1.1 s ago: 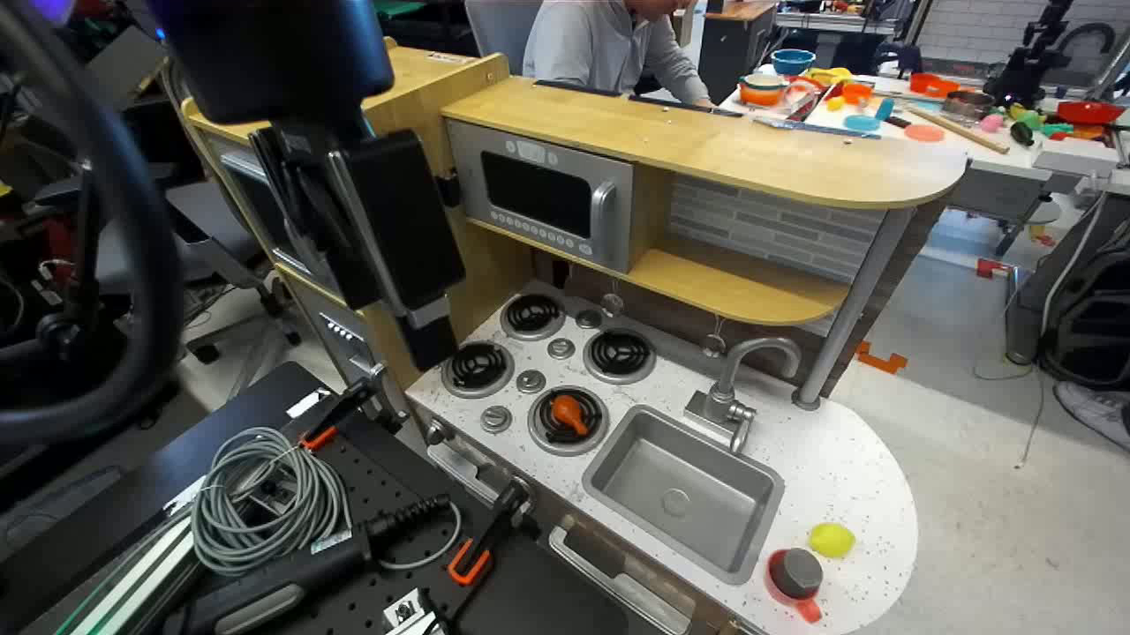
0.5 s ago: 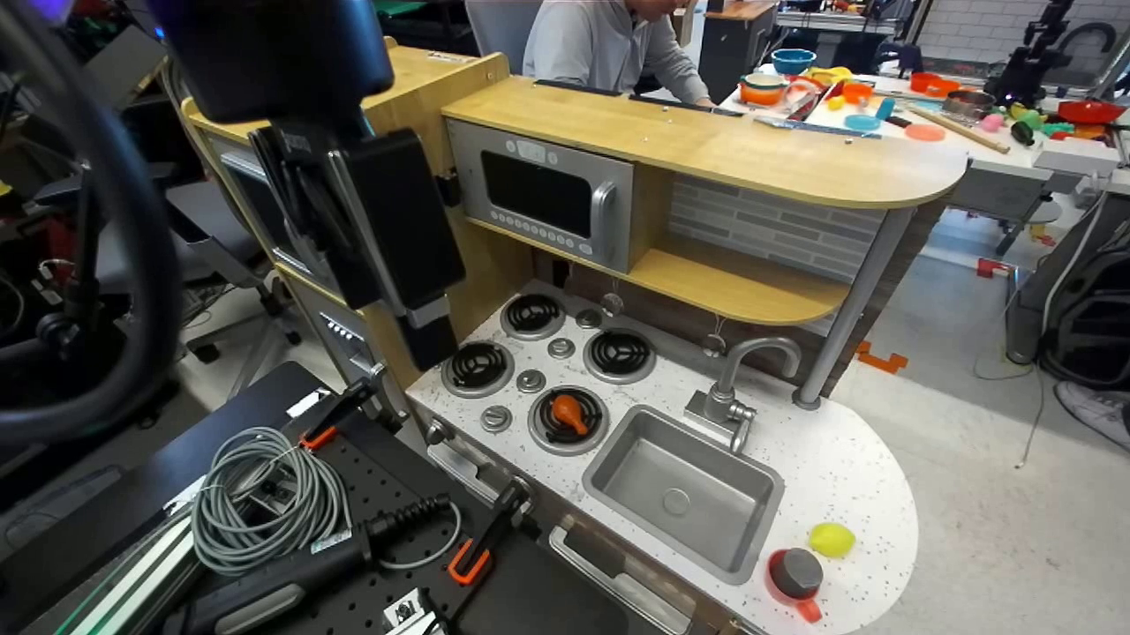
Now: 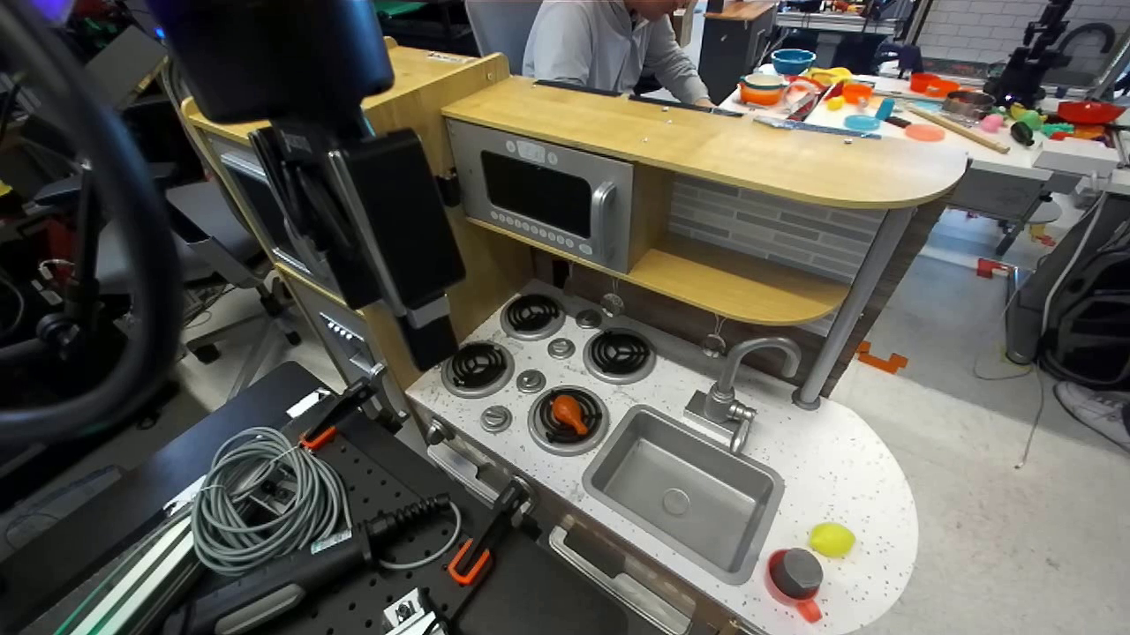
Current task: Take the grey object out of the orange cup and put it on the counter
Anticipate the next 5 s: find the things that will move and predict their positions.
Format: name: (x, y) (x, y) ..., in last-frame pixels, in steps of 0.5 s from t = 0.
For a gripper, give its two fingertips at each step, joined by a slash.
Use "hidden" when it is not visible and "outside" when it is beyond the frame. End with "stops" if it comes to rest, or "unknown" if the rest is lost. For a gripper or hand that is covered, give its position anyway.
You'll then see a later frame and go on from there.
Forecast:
gripper: (440, 358)/(373, 306) (446, 345)/(368, 302) (457, 331)/(363, 299) (684, 469)/(559, 419) (836, 559)/(702, 493) (906, 602)/(781, 534) (908, 619)/(798, 559) (888, 619)/(792, 564) (867, 612)/(781, 563) (852, 607)/(773, 563) (846, 586)/(769, 546)

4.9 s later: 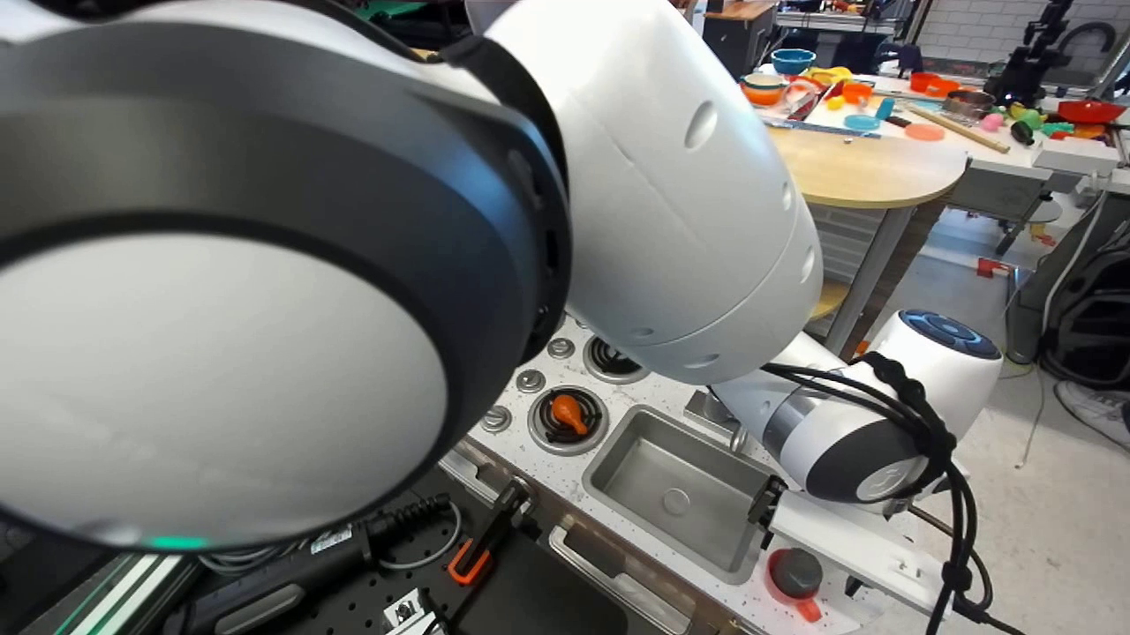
grey cylinder: (796, 575) (796, 575) (796, 575) (792, 560) (798, 526) (811, 517) (817, 521) (815, 507) (809, 500) (801, 506) (798, 510)
gripper: (847, 589)/(770, 548) (843, 583)/(767, 543) (822, 577)/(783, 556) (825, 566)/(790, 547) (821, 524)/(785, 504) (845, 520)/(807, 499) (848, 524)/(812, 504) (843, 510)/(810, 492) (836, 497)/(804, 480) (824, 512)/(787, 492) (862, 506)/(791, 471)

